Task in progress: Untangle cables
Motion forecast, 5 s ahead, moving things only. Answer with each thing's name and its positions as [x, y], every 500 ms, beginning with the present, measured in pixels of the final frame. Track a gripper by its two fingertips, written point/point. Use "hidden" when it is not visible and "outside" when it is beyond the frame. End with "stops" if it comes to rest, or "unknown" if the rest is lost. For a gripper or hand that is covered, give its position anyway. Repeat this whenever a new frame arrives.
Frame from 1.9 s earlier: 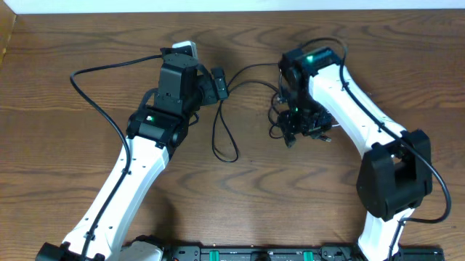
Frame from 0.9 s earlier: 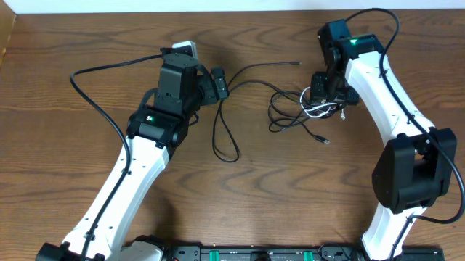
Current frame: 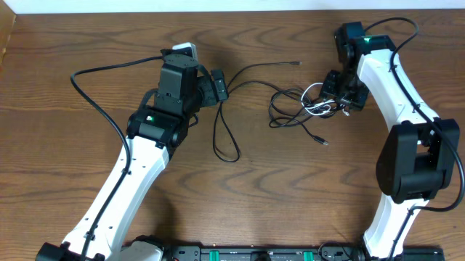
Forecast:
white cable: [320, 103] [320, 111] [317, 102] [313, 93] [312, 88] [314, 90] [315, 86] [294, 77] [293, 73] [303, 73] [302, 74]
long black cable: [243, 107] [243, 107] [246, 108] [249, 110] [250, 111] [248, 115] stops
coiled black cable: [293, 113] [296, 125] [298, 120] [300, 115] [300, 113] [298, 116] [296, 106] [286, 107] [284, 104] [287, 100] [287, 100]
robot's left gripper: [188, 80]/[224, 75] [188, 81]/[224, 75] [205, 80]/[238, 77] [260, 80]/[286, 89] [273, 80]/[298, 88] [290, 82]/[316, 92] [286, 76]/[315, 80] [254, 56]/[284, 51] [223, 52]/[251, 43] [220, 76]/[250, 70] [213, 82]/[244, 77]
robot's right gripper: [327, 100]/[348, 108] [331, 109]/[331, 109] [327, 75]/[327, 75] [318, 75]/[318, 75] [311, 86]/[311, 86] [313, 89]/[313, 89] [311, 94]/[311, 94] [317, 107]/[317, 107] [342, 96]/[342, 96] [321, 69]/[336, 73] [299, 70]/[307, 74]

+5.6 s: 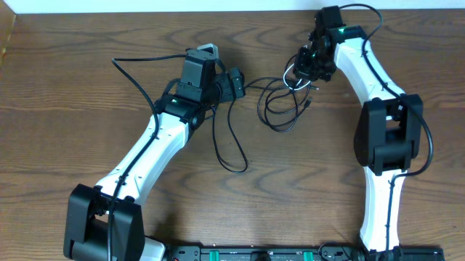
white cable: [301, 75] [304, 49] [305, 47] [303, 50] [307, 53] [314, 63] [320, 76] [316, 83] [313, 88] [310, 76] [309, 68]
long black cable: [249, 115] [262, 112] [270, 113] [270, 114] [280, 110] [288, 112] [290, 118] [289, 129] [285, 139] [280, 143] [277, 143]
coiled black cable: [287, 100] [296, 92] [298, 96] [296, 104] [306, 111] [316, 120] [322, 129] [309, 133] [309, 136] [308, 121] [306, 113]
robot's left gripper: [213, 82]/[244, 77] [242, 69]/[271, 69] [273, 71]/[303, 80] [269, 66]/[302, 72] [267, 61]/[301, 65] [286, 62]/[318, 69] [298, 74]/[326, 85] [298, 79]/[320, 95] [300, 84]/[317, 102] [300, 90]/[311, 111] [293, 84]/[310, 99]
robot's right gripper: [298, 75]/[298, 75] [308, 46]/[308, 46] [306, 50]/[306, 50] [297, 62]/[297, 62] [301, 64]/[301, 64] stops

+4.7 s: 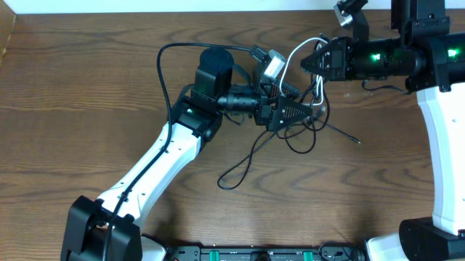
white cable: [309, 70] [309, 67] [308, 64] [296, 56] [272, 47] [249, 38] [250, 46] [248, 54] [249, 64] [249, 74] [249, 81]
long black cable: [278, 144] [277, 142] [276, 140] [276, 137] [276, 136] [275, 136] [274, 136] [273, 138] [270, 141] [268, 144] [266, 145]
coiled black cable: [307, 114] [305, 112] [300, 105] [285, 88] [275, 84] [265, 80] [267, 87] [264, 93] [264, 103] [264, 113] [264, 119]
robot's left gripper: [301, 93]/[312, 113] [296, 80]/[314, 95] [300, 83]/[303, 84] [244, 71]/[246, 71] [245, 71]/[247, 71] [259, 67]/[260, 66] [260, 74]/[261, 74] [256, 81]/[257, 81] [256, 90]/[257, 90] [255, 101]/[256, 100] [253, 108]/[254, 108]
robot's right gripper: [302, 64]/[302, 64] [302, 64]/[302, 64] [308, 63]/[308, 63] [364, 54]/[364, 54] [378, 59]/[380, 59] [303, 70]/[316, 69] [290, 73]/[305, 72] [290, 74]/[305, 73] [291, 80]/[307, 81] [294, 93]/[311, 94] [297, 101]/[316, 103]

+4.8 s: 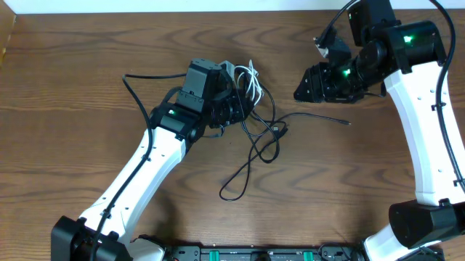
white cable: [248, 80] [250, 82] [251, 83] [248, 80] [247, 73] [250, 70] [251, 66] [249, 63] [247, 68] [247, 69] [242, 68]
coiled black cable: [264, 118] [265, 120] [265, 121] [263, 117] [262, 111] [262, 109] [262, 105] [262, 104] [261, 104] [258, 103] [250, 103]
robot's left gripper: [253, 106]/[254, 105] [255, 109]/[256, 109] [256, 107]/[257, 107] [252, 103]/[253, 103] [252, 97]/[253, 97] [255, 98]/[256, 98] [255, 92]/[256, 92] [256, 89]/[257, 89] [255, 89]/[256, 89] [256, 90]/[257, 90] [233, 89]/[235, 89]
robot's right gripper: [296, 97]/[314, 98] [300, 106]/[319, 107] [301, 104]/[320, 105] [298, 93]/[317, 93] [295, 77]/[314, 78] [293, 72]/[314, 73] [274, 66]/[295, 66] [258, 71]/[269, 72] [246, 70]/[254, 71] [249, 72]/[249, 72] [284, 69]/[284, 69]

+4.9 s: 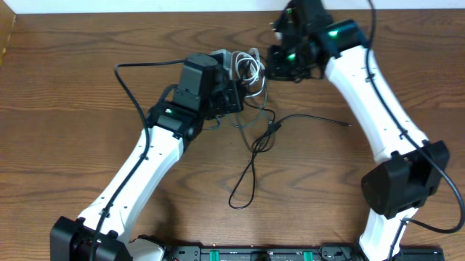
white cable: [248, 70] [216, 59] [219, 58] [248, 57] [255, 62] [246, 61] [198, 59] [245, 46] [264, 49] [264, 61] [264, 74]
long black cable: [268, 146] [256, 147] [254, 146] [251, 133] [253, 136] [251, 133] [243, 133] [250, 117] [254, 117] [258, 129] [262, 141]
coiled black cable: [255, 102] [230, 104] [232, 99] [254, 96] [260, 102] [249, 88] [217, 91] [249, 73] [261, 75] [260, 91] [259, 107]
robot's left gripper: [244, 90]/[245, 90] [213, 85]/[215, 85] [223, 74]/[224, 74] [247, 73]/[248, 73] [256, 78]/[258, 78] [227, 81]/[228, 80] [190, 80]/[192, 80] [228, 59]/[229, 59] [258, 70]/[259, 70] [253, 80]/[254, 81] [251, 79]/[252, 80]
robot's right gripper: [269, 73]/[269, 73] [339, 52]/[339, 52] [345, 54]/[349, 55] [276, 64]/[292, 63] [259, 68]/[260, 68] [310, 55]/[310, 55] [399, 52]/[399, 52] [368, 51]/[378, 57] [311, 44]/[327, 45] [289, 38]/[303, 37] [261, 59]/[274, 58]

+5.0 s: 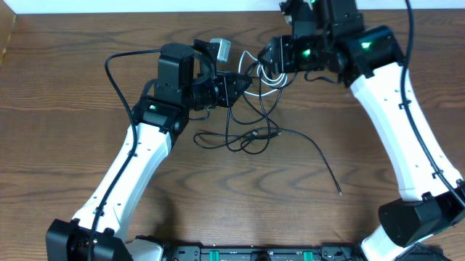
white cable: [264, 74] [262, 74] [258, 75] [250, 78] [253, 81] [270, 82] [298, 83] [326, 84] [323, 97] [320, 98] [320, 92]
long black cable: [262, 141] [262, 141] [262, 141] [262, 141] [260, 141] [256, 138] [248, 130] [241, 121] [244, 123] [247, 127] [250, 130]
coiled black cable: [259, 107] [259, 106] [257, 108] [253, 114] [252, 111] [261, 105] [281, 101] [301, 98] [296, 107] [292, 105] [291, 100]
robot's left gripper: [251, 79]/[252, 80] [250, 79]/[251, 79] [249, 81]/[250, 81] [249, 83]/[250, 83] [245, 85]/[246, 85] [224, 89]/[229, 89] [204, 85]/[209, 85] [179, 83]/[185, 81] [187, 78]/[209, 77] [194, 76]/[216, 76] [216, 77]/[237, 80]
robot's right gripper: [261, 59]/[274, 58] [268, 68]/[282, 69] [263, 72]/[276, 74] [256, 82]/[264, 83] [262, 86]/[262, 86] [305, 67]/[305, 67] [365, 59]/[365, 59] [383, 67]/[383, 67] [307, 88]/[327, 88] [313, 80]/[341, 83] [312, 83]/[332, 86]

